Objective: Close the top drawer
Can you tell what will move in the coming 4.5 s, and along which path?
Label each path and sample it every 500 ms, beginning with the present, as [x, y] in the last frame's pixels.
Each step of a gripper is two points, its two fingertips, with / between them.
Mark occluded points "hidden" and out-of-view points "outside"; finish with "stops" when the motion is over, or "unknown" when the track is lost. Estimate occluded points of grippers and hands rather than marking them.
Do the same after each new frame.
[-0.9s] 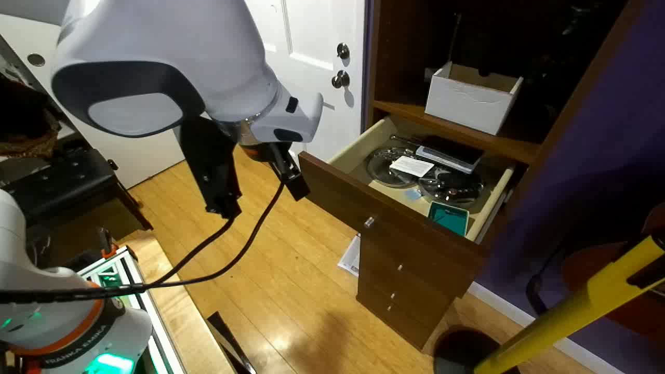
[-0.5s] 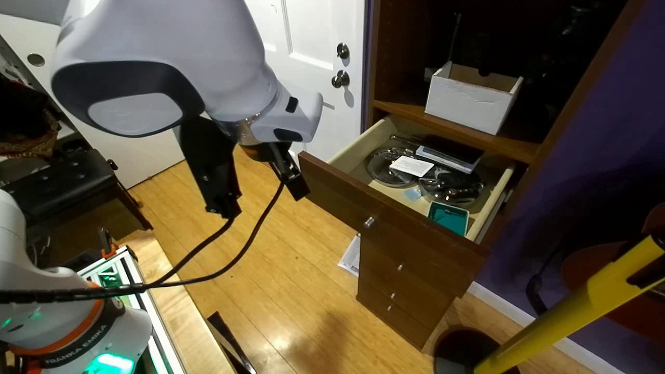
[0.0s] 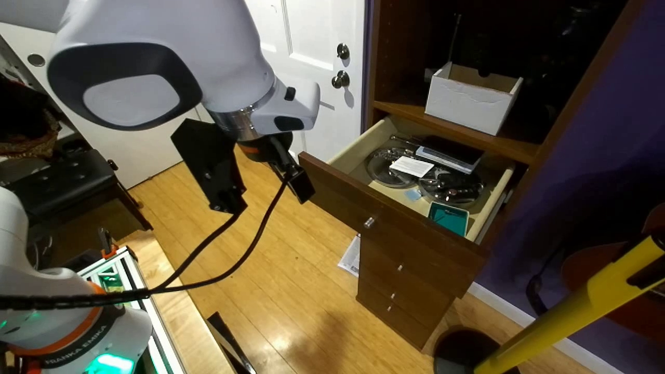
brown wooden drawer with metal knob: [409, 195] [409, 195] [415, 191] [422, 186] [428, 181] [438, 169] [445, 162] stops
gripper: [305, 199]/[279, 171] [324, 207]/[298, 187] [338, 202]/[329, 196] [344, 187]/[344, 187] [359, 165]/[359, 165] [371, 146]/[370, 146] [385, 140]/[385, 140] [391, 162]/[390, 161] [388, 187]/[370, 178] [336, 124]/[307, 105]

